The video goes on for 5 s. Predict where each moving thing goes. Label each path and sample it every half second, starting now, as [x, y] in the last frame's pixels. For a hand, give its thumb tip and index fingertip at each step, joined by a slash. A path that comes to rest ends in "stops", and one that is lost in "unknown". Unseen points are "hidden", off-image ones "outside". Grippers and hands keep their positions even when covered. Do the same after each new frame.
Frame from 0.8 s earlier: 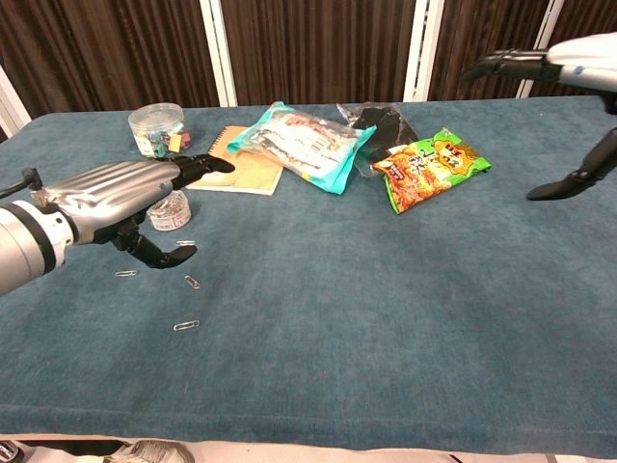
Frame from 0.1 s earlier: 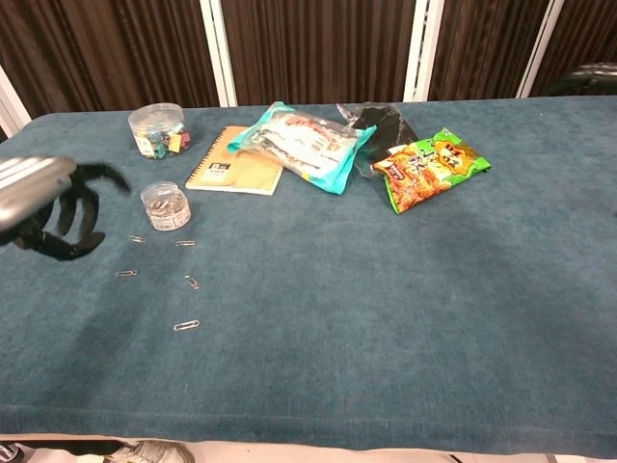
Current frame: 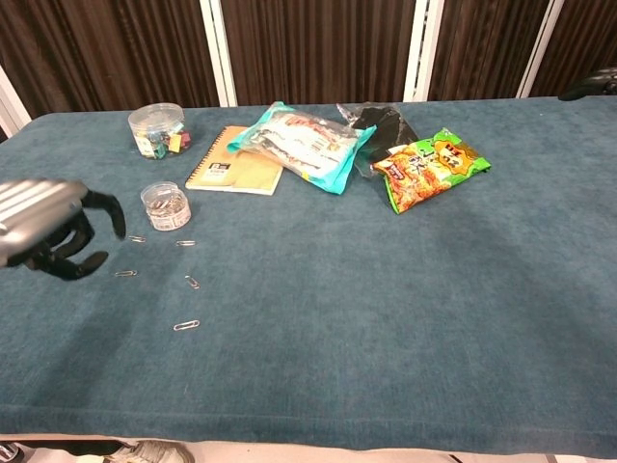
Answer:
silver paper clip: [125, 274] [125, 274] [125, 274] [125, 274] [125, 275] [123, 276] [122, 266] [141, 217] [154, 203] [164, 193] [165, 202]
left robot hand: [107, 254]/[122, 237] [122, 268]/[130, 253] [129, 278]/[134, 264] [128, 278]/[131, 269] [126, 277]/[129, 272] [125, 279]/[126, 274] [125, 269]/[126, 264] [143, 221]/[144, 216] [157, 206]/[157, 201] [166, 196]/[167, 190] [173, 198]/[178, 189]
right robot hand: [615, 218]/[559, 97] [615, 233]/[566, 118] [615, 240]/[565, 125] [615, 243]/[563, 129] [615, 244]/[562, 130] [615, 244]/[563, 130] [615, 244]/[565, 130] [615, 237]/[577, 122] [615, 231]/[589, 115] [615, 227]/[597, 111] [615, 226]/[600, 110]

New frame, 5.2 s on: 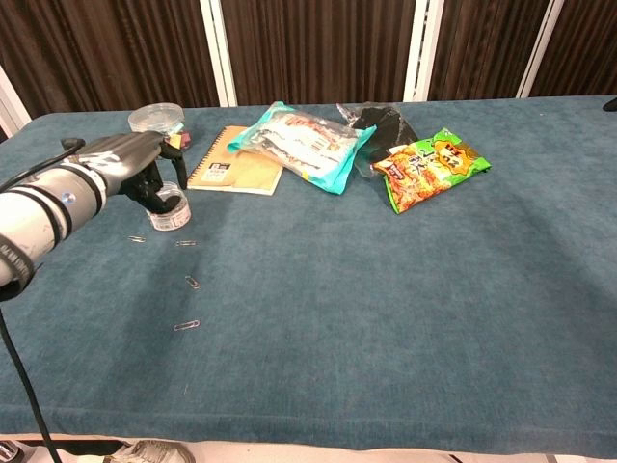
silver paper clip: [185, 243] [185, 243] [185, 243] [184, 248] [184, 249] [183, 247] [186, 201] [168, 187] [168, 201] stops
left robot hand: [178, 199]/[184, 188] [190, 248]/[199, 234] [179, 250]/[184, 240] [181, 251]/[183, 246] [182, 252]/[184, 247] [183, 250]/[184, 245] [185, 204]/[186, 199] [167, 190]/[169, 185] [165, 199]/[172, 202] [168, 180]/[178, 160] [66, 202]/[102, 96]

